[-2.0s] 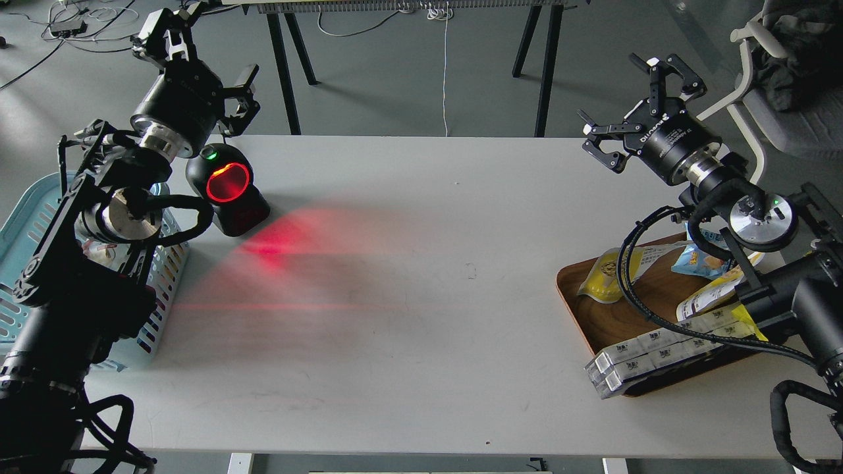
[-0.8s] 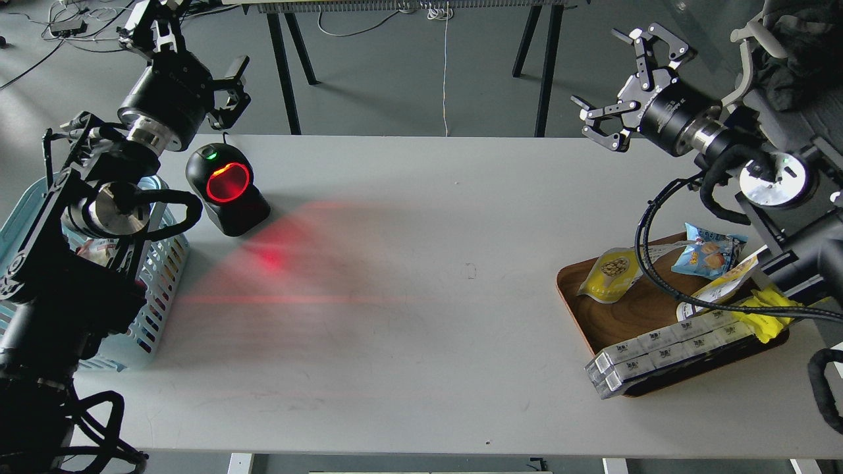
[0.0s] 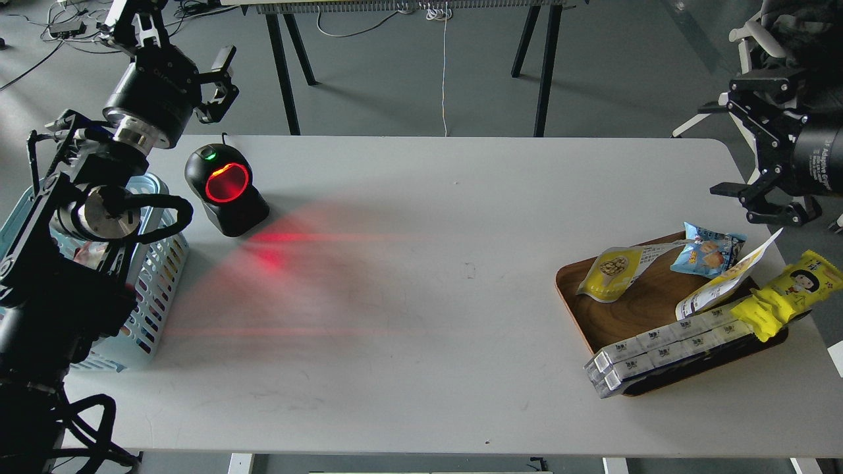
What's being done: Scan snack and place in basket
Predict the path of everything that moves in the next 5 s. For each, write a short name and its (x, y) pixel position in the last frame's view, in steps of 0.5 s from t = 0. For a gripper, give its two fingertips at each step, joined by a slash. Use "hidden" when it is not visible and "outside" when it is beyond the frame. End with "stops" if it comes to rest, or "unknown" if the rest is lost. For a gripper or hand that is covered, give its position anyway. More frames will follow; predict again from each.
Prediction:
yellow and white snack pouch: (622, 270) (622, 270) (622, 270) (619, 271) (590, 236) (497, 164) (375, 222) (417, 220) stops
robot's left gripper: outside/(241, 54) (175, 0)/(230, 57) outside/(220, 52) outside/(217, 51) outside/(216, 52) outside/(211, 40) outside/(204, 33) outside/(205, 31) outside/(205, 33) outside/(165, 19) outside/(168, 20)
robot's right gripper: (702, 103)/(710, 176) (683, 187)/(697, 251) (646, 230)/(655, 257) (650, 251)/(650, 251) (620, 191)/(620, 191) (516, 125)/(516, 125) (398, 190)/(398, 190) (428, 190)/(429, 192) (415, 158)/(431, 211) (355, 99)/(373, 162) outside/(526, 29)

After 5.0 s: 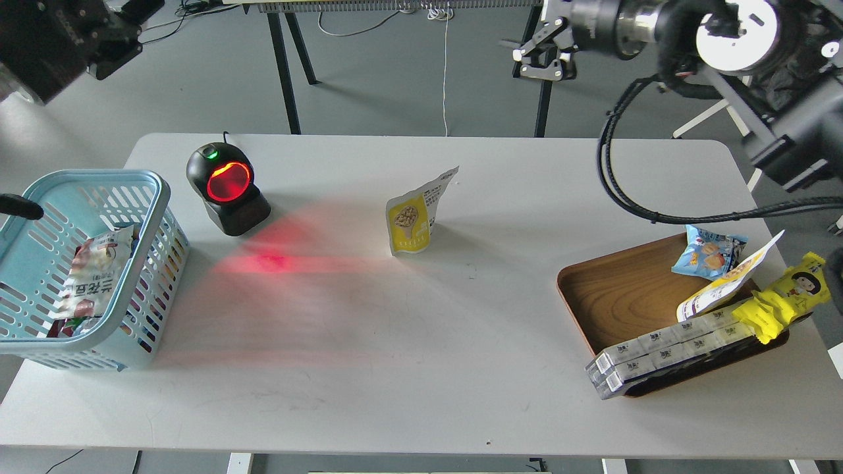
yellow and white snack pouch: (415, 215) (415, 215) (415, 215) (415, 214) (418, 213) (421, 211) (364, 165) (309, 175) (305, 195) (300, 206) (284, 204)
robot's left gripper: outside/(165, 15) (304, 104)/(258, 103) (392, 201)/(346, 168) (433, 210)/(389, 181) (409, 205)/(402, 201) (403, 200)/(403, 200) (338, 151)/(338, 151) (277, 161)/(277, 161) (277, 178)/(277, 178) (271, 199)/(271, 199) (244, 202)/(244, 202)
robot's right gripper: outside/(514, 33) (704, 11)/(649, 68) (707, 49)/(649, 96) (685, 50)/(629, 96) (676, 52)/(621, 98) (672, 53)/(618, 99) (671, 53)/(617, 99) (671, 48)/(616, 95) (663, 50)/(610, 98) stops

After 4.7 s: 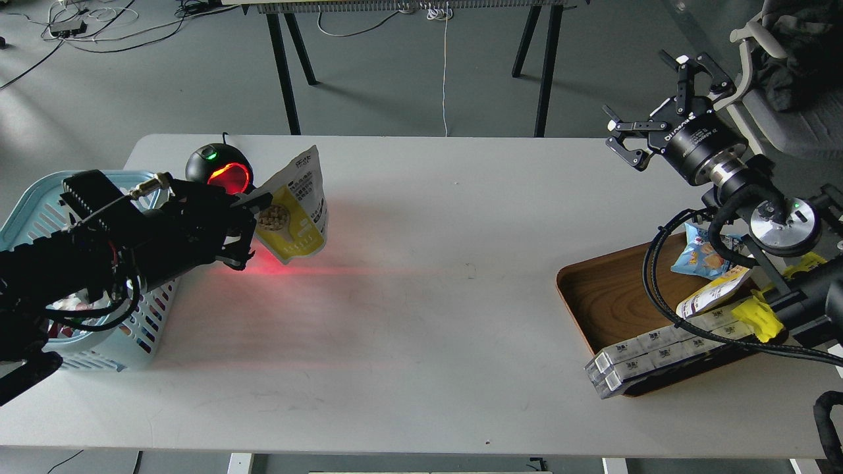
yellow and white snack pouch: (291, 208) (278, 200) (273, 196) (287, 198) (310, 189) (294, 154) (189, 149) (84, 144) (51, 207) (53, 263) (50, 283)
robot's left gripper: (261, 197)/(261, 197) (244, 191)/(244, 191) (246, 185)/(246, 185) (247, 177)/(247, 177) (289, 173)/(289, 173) (289, 139)/(289, 139) (146, 23)/(146, 23) (4, 65)/(4, 65) (4, 208)/(4, 208) (19, 265)/(1, 258) (7, 165)/outside
robot's right gripper: (657, 55)/(605, 104) (660, 54)/(608, 102) (659, 54)/(607, 103) (660, 45)/(608, 95) (662, 44)/(609, 93) (662, 40)/(608, 90) (660, 39)/(607, 89) stops

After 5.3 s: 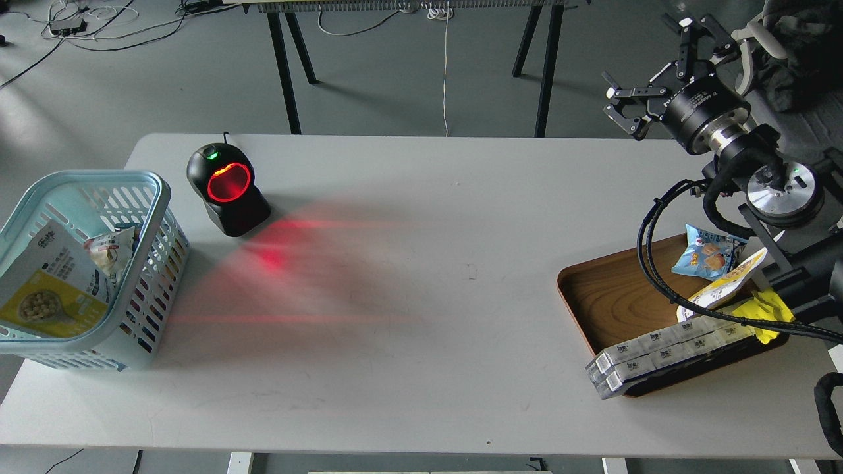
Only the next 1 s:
robot's left gripper: outside outside outside/(255, 42)
robot's right gripper: (660, 20)/(605, 72) (719, 11)/(655, 64) (714, 55)/(652, 102)

